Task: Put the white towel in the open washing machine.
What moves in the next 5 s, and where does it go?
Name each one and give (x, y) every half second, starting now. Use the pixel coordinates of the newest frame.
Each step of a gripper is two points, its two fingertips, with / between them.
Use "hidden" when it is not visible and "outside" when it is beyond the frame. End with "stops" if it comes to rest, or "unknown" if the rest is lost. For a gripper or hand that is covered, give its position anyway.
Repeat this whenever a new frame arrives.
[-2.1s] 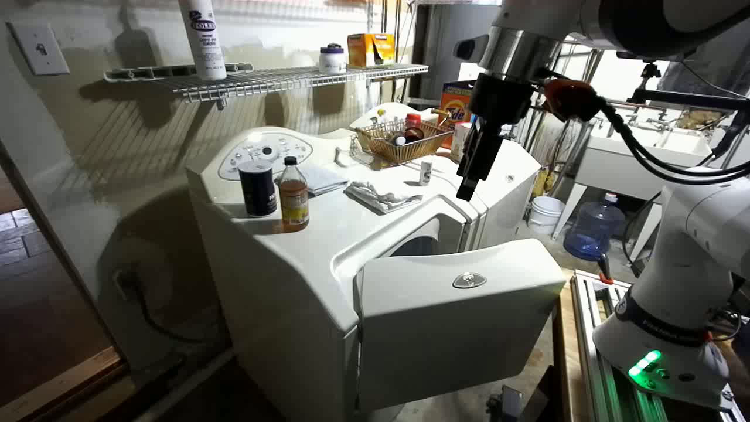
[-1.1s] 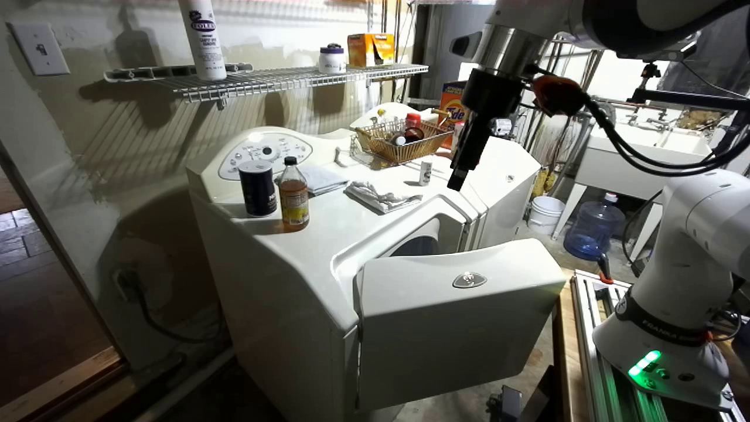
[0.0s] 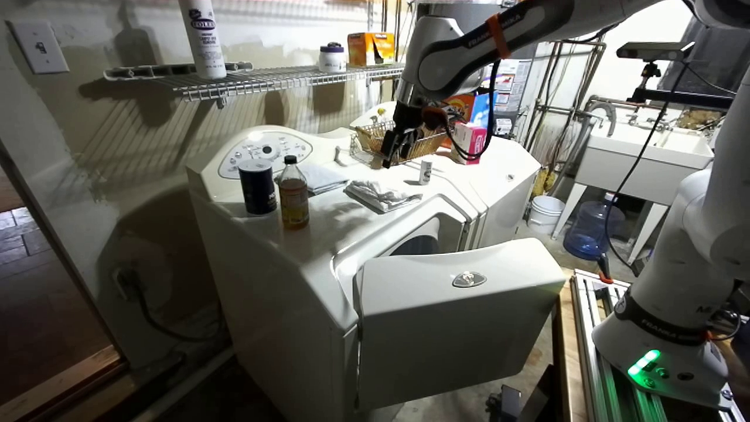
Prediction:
gripper: (403, 158)/(387, 167) (399, 171)/(383, 180) (395, 182)/(378, 191) (395, 187)/(379, 196) (391, 194)/(380, 201) (387, 199)/(384, 200) (386, 201)/(386, 202) (388, 193)/(381, 197) (395, 183)/(379, 193) (396, 192)/(382, 202) (391, 196)/(385, 200)

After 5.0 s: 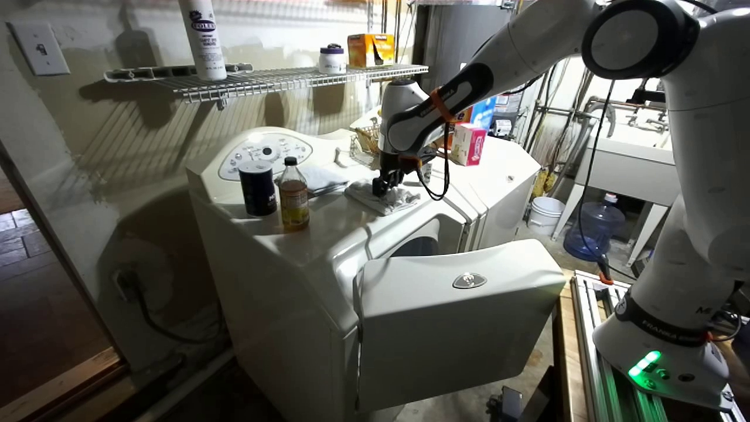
white towel: (383, 197) (387, 200) (392, 202) (408, 210) (437, 226) (450, 241) (441, 253) hidden hidden hidden hidden
gripper: (391, 196)/(385, 200) (390, 199)/(390, 199) (403, 191)/(402, 191) (426, 189)/(426, 189) (460, 208)/(459, 208) (462, 238)/(462, 238) (441, 255)/(441, 256) (420, 261)/(420, 261) stops

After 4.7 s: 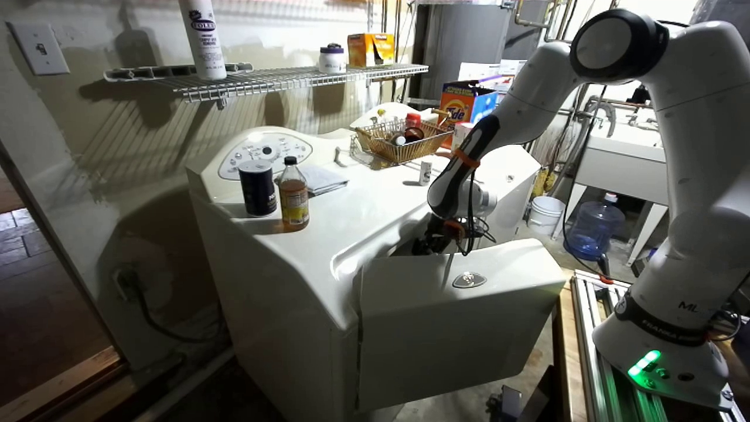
gripper: (425, 261)/(425, 261) (418, 262)/(418, 262) (416, 269)/(416, 269) (413, 275)/(413, 275) (408, 280)/(408, 280) (397, 270)/(397, 270) (389, 267)/(389, 267) (390, 267)/(389, 265) (389, 277)/(380, 266) (400, 278)/(385, 264) (413, 277)/(398, 263)

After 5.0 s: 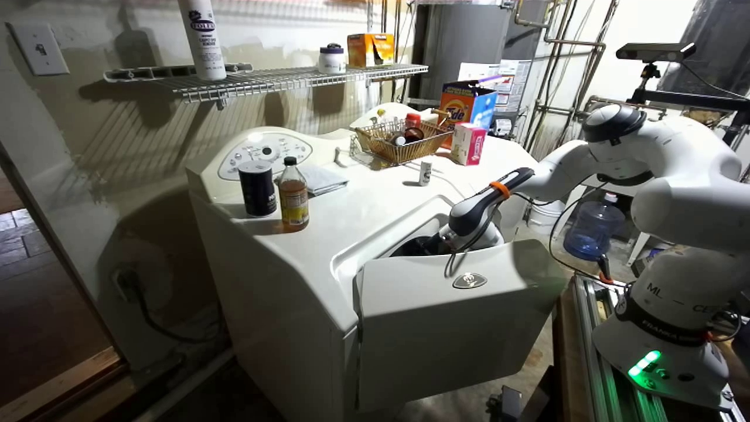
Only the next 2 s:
gripper: (413, 277)/(398, 263) (431, 268)/(415, 257) (451, 268)/(433, 260) (454, 252)/(438, 248) (457, 235)/(440, 238)

